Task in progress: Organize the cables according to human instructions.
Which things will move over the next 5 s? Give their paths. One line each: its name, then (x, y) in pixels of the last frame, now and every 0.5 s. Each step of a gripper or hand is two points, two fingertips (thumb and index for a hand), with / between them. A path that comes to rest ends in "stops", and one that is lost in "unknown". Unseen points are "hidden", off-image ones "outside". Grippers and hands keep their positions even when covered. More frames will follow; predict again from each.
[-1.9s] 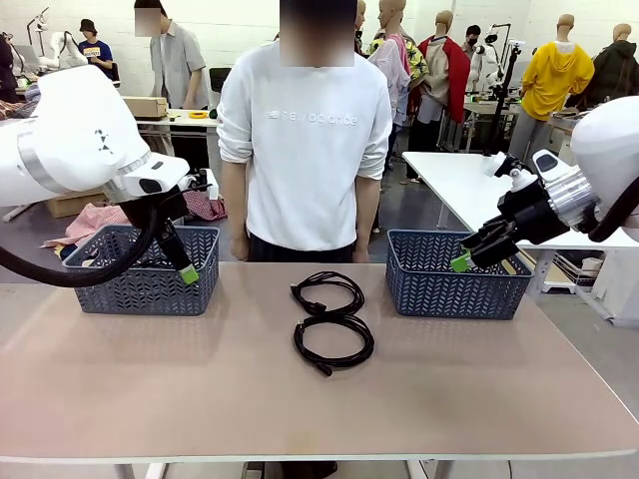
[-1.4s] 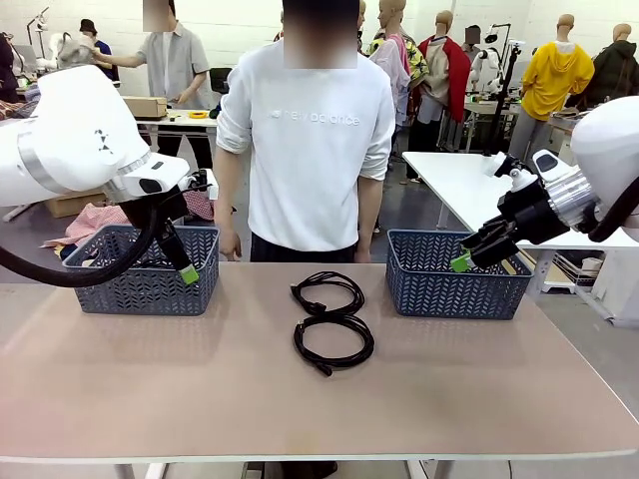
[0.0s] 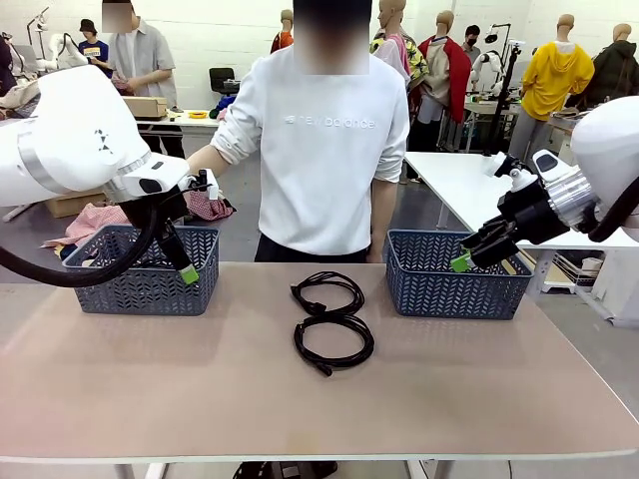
hand on the left: (169, 213)/(159, 237) (170, 214)/(160, 239) (171, 215)/(161, 239) (169, 215)/(159, 240) (168, 215)/(159, 239) (171, 214)/(161, 238) (174, 211)/(164, 235) (193, 203)/(192, 220) (211, 196)/(221, 206) (211, 201)/(226, 211) (211, 201)/(226, 211)
robot's left gripper: (192, 279)/(183, 256) (199, 280)/(193, 256) (255, 301)/(270, 271) (278, 328)/(302, 300) (280, 329)/(304, 302) (286, 335)/(312, 308) (293, 346)/(323, 324) (293, 353)/(323, 332) (292, 360)/(322, 339) (291, 363)/(320, 341) (295, 360)/(313, 346)

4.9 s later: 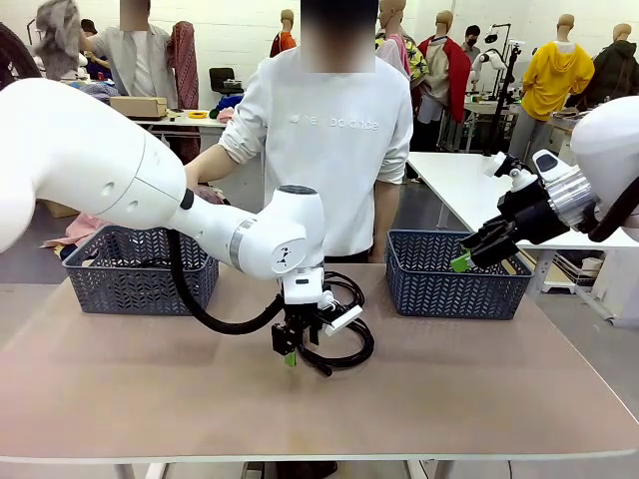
coiled black cable: (333, 342) (334, 341) (329, 336) (326, 315) (280, 260) (243, 231) (227, 230) (221, 230) (177, 220) (164, 224) (161, 238)
hand on the left: (211, 201)/(226, 211) (210, 201)/(225, 211) (207, 202)/(220, 214) (218, 203)/(224, 218) (244, 230)/(240, 242) (259, 248)/(253, 258) (264, 251)/(262, 261) stops
robot's left gripper: (294, 360)/(314, 344) (301, 356)/(309, 349) (304, 352)/(308, 349) (309, 343)/(314, 340) (259, 278)/(263, 275) (207, 249)/(211, 246) (208, 253)/(211, 249) (203, 251)/(205, 248) (161, 241)/(164, 238) (153, 247)/(155, 244) (149, 252)/(153, 246)

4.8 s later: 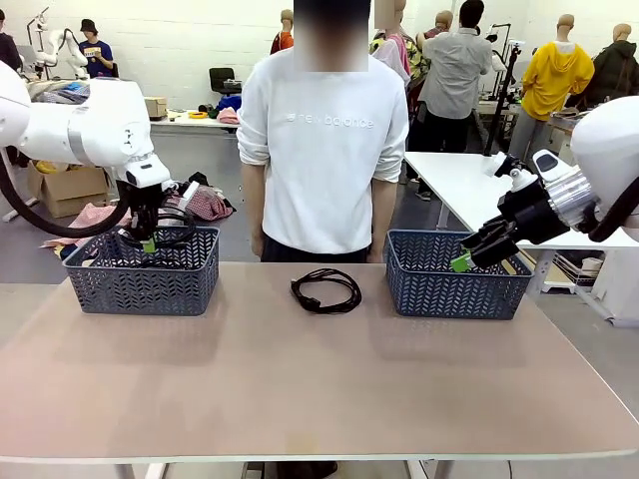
coiled black cable: (160, 228) (162, 253) (163, 268) stops
hand on the left: (263, 251)/(260, 261) (262, 252)/(259, 262) (262, 252)/(259, 262) (261, 253)/(258, 262) (261, 253)/(258, 262) (261, 253)/(258, 262) (258, 254)/(255, 264) (250, 257)/(245, 266) (241, 259)/(236, 268) (231, 259)/(225, 268) (228, 258)/(222, 268)
hand on the right: (367, 262)/(373, 270) (367, 262)/(373, 270) (367, 262)/(373, 270) (366, 262)/(372, 270) (365, 262)/(371, 270) (365, 262)/(371, 270) (364, 262)/(370, 270) (357, 262)/(363, 270) (350, 262)/(356, 270) (342, 262)/(348, 270) (351, 241)/(360, 245)
robot's left gripper: (150, 250)/(152, 247) (147, 253)/(154, 242) (142, 251)/(153, 233) (143, 250)/(154, 230) (143, 251)/(155, 231) (158, 248)/(168, 228) (177, 247)/(185, 225) (173, 280)/(183, 253) (167, 295)/(178, 267) stops

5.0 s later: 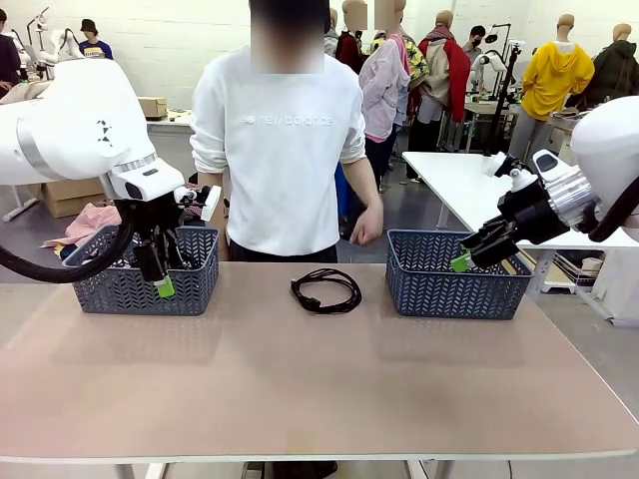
hand on the left: (228, 258)/(222, 268) (227, 258)/(220, 268) (227, 257)/(220, 267) (233, 259)/(226, 268) (239, 259)/(232, 268) (242, 259)/(235, 268) (245, 258)/(238, 267) stops
hand on the right: (351, 241)/(360, 245) (408, 232)/(423, 247) (437, 230)/(455, 252) (442, 231)/(460, 255) (444, 232)/(460, 255) (443, 231)/(459, 253) (441, 229)/(453, 250) (440, 226)/(450, 249) (438, 226)/(447, 248) stops
robot's right gripper: (463, 248)/(455, 267) (463, 248)/(455, 267) (463, 248)/(455, 267) (463, 248)/(455, 267) (463, 248)/(455, 267) (428, 238)/(413, 256) (384, 236)/(365, 253) (351, 245)/(332, 262) (347, 243)/(327, 259) (344, 248)/(324, 263) (326, 272)/(300, 283)

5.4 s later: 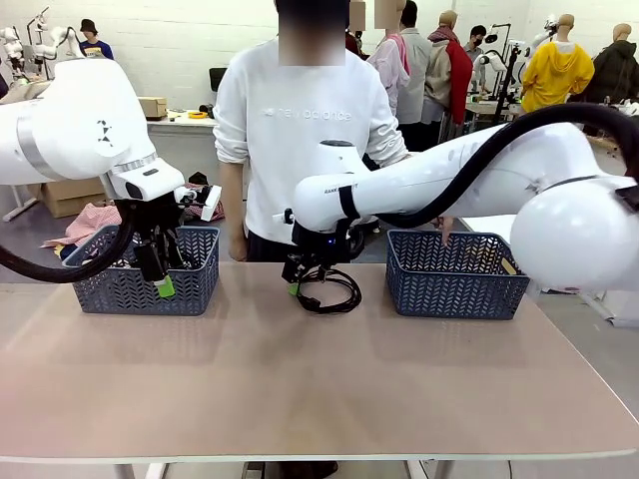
coiled black cable: (326, 291) (326, 291) (326, 291) (326, 291) (328, 289) (330, 276) (332, 256) (359, 241) (393, 226) (428, 228) (449, 233)
hand on the right: (435, 225)/(444, 246) (436, 225)/(446, 246) (437, 225)/(447, 246) outside outside outside (362, 249)/(371, 255) outside outside outside outside
robot's right gripper: (321, 284)/(293, 295) (317, 288)/(289, 298) (319, 295)/(295, 304) (310, 302)/(294, 308) (306, 302)/(302, 304) (307, 296)/(304, 297) (310, 273)/(307, 274) (340, 236)/(339, 238) (389, 242)/(389, 244) (445, 250)/(445, 253) (450, 253)/(450, 256)

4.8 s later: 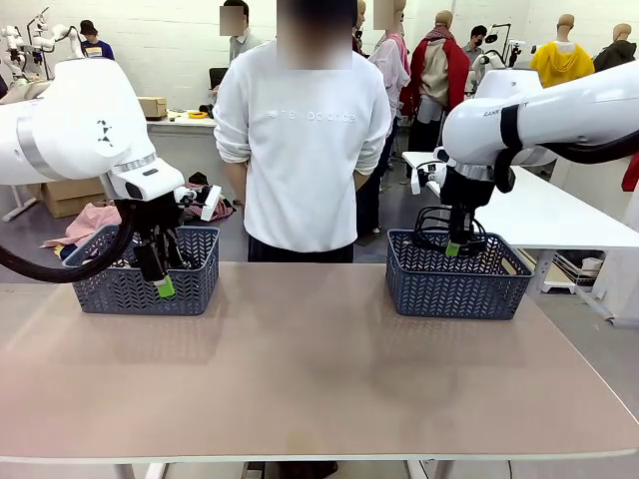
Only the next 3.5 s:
coiled black cable: (449, 232) (449, 236) (451, 240) (456, 238) (453, 240) (452, 276) (451, 284) (451, 284)
robot's right gripper: (450, 252)/(451, 254) (450, 254)/(450, 256) (454, 261)/(455, 263) (460, 256)/(460, 258) (456, 258)/(457, 261) (454, 253)/(458, 264) (455, 240)/(462, 260) (455, 240)/(462, 261)

